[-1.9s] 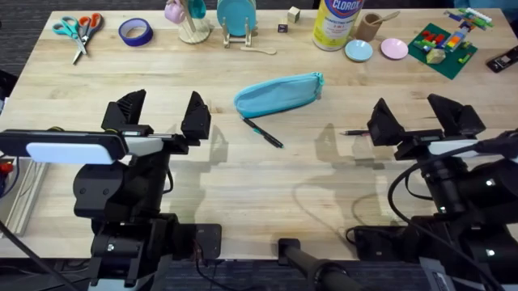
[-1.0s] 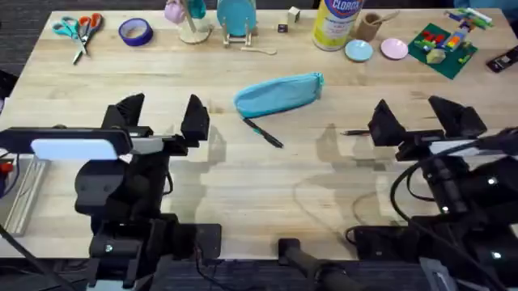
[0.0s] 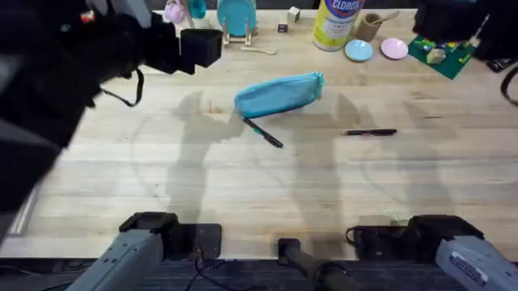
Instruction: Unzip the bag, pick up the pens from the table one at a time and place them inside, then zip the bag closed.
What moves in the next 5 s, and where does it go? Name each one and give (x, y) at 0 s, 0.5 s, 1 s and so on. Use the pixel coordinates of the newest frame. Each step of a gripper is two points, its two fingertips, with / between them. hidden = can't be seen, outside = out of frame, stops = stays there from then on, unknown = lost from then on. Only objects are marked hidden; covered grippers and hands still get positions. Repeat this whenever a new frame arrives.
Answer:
robot's left gripper: (162, 17)/(210, 31) (189, 45)/(222, 82) (211, 62)/(226, 105) (219, 64)/(232, 105) (227, 63)/(239, 100) (238, 72)/(248, 103) (253, 75)/(260, 106) (253, 82)/(258, 103) (255, 92)/(255, 92) stops
robot's right gripper: (426, 8)/(486, 5) outside outside outside outside outside outside outside outside (379, 34)/(422, 22) (359, 53)/(393, 36)

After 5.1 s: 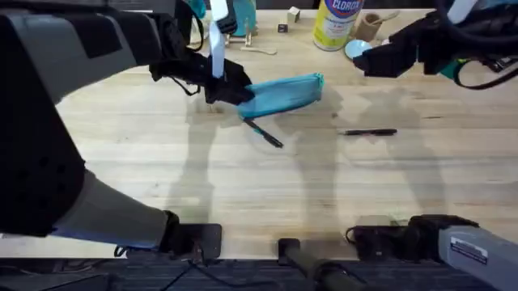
robot's right gripper: (357, 56)/(390, 37) (356, 56)/(389, 34) (369, 58)/(407, 35) (396, 50)/(430, 23) (386, 75)/(407, 36) (385, 76)/(406, 35) (356, 86)/(367, 50) (335, 92)/(342, 60) (314, 97)/(319, 69) (311, 95)/(315, 75) (318, 83)/(318, 83)

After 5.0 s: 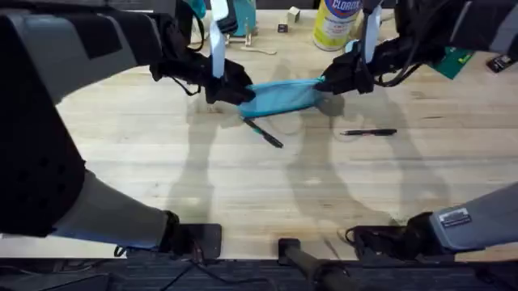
light blue zippered pencil bag: (280, 98) (282, 97) (284, 96) (287, 92) (291, 89) (292, 90) (286, 100) stops
robot's right gripper: (318, 83)/(318, 83) (322, 79)/(322, 79) (323, 78)/(323, 78) (324, 71)/(324, 71) (332, 58)/(332, 58) (336, 55)/(336, 55) (341, 65)/(357, 30) (342, 66)/(358, 31) (342, 66)/(358, 31) (340, 58)/(360, 33) (321, 80)/(338, 64)

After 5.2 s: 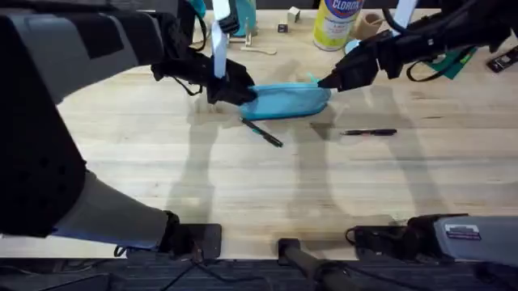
robot's right gripper: (321, 80)/(337, 64) (333, 35)/(361, 33) (340, 19)/(372, 28) (340, 19)/(372, 28) (340, 18)/(372, 30) (328, 26)/(360, 40) (305, 62)/(338, 70) (295, 81)/(326, 86) (315, 84)/(317, 84) (321, 89)/(322, 89) (326, 68)/(326, 68)

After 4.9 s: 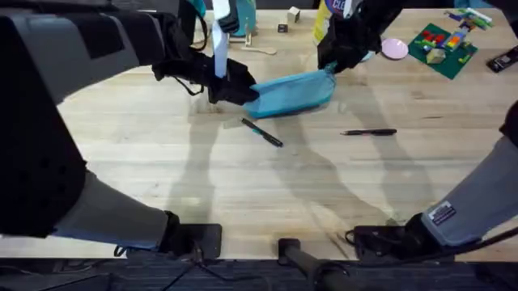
light blue zippered pencil bag: (290, 94) (291, 94) (292, 93) (294, 92) (294, 90) (287, 90) (281, 90) (276, 86) (274, 84) (270, 81) (271, 78)
robot's left gripper: (258, 92)/(258, 92) (259, 92)/(259, 92) (260, 92)/(260, 92) (261, 91)/(261, 92) (261, 92)/(261, 92) (255, 93)/(255, 93) (251, 93)/(251, 93) stops
robot's right gripper: (326, 70)/(326, 70) (326, 70)/(327, 70) (328, 70)/(328, 70) (332, 63)/(332, 63) (329, 63)/(329, 63) (312, 63)/(312, 63) (297, 62)/(297, 62) (285, 55)/(285, 55) (277, 50)/(277, 49) (269, 42)/(269, 42) (251, 47)/(251, 47)

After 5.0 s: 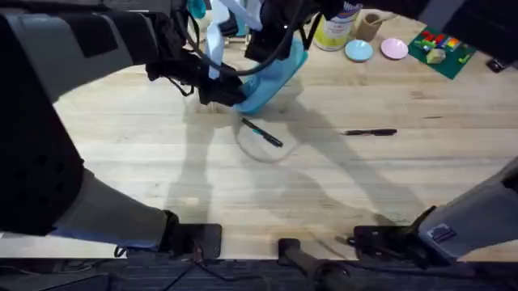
light blue zippered pencil bag: (271, 78) (273, 79) (274, 82) (275, 86) (277, 89) (272, 86) (271, 84) (271, 83) (261, 82) (262, 82) (265, 90)
robot's left gripper: (248, 94)/(248, 94) (247, 94)/(247, 94) (248, 94)/(248, 94) (248, 93)/(248, 93) (248, 93)/(248, 93) (246, 93)/(246, 93) (246, 92)/(246, 92) (246, 91)/(246, 91) (232, 79)/(232, 79) (231, 76)/(231, 76) (237, 76)/(237, 76)
robot's right gripper: (251, 47)/(251, 47) (245, 51)/(245, 51) (251, 60)/(251, 60) (253, 68)/(253, 68) (252, 70)/(253, 66) (235, 62)/(235, 62) (233, 58)/(233, 58) (236, 53)/(236, 53) (236, 51)/(236, 51) (234, 51)/(235, 47) (240, 84)/(246, 38)

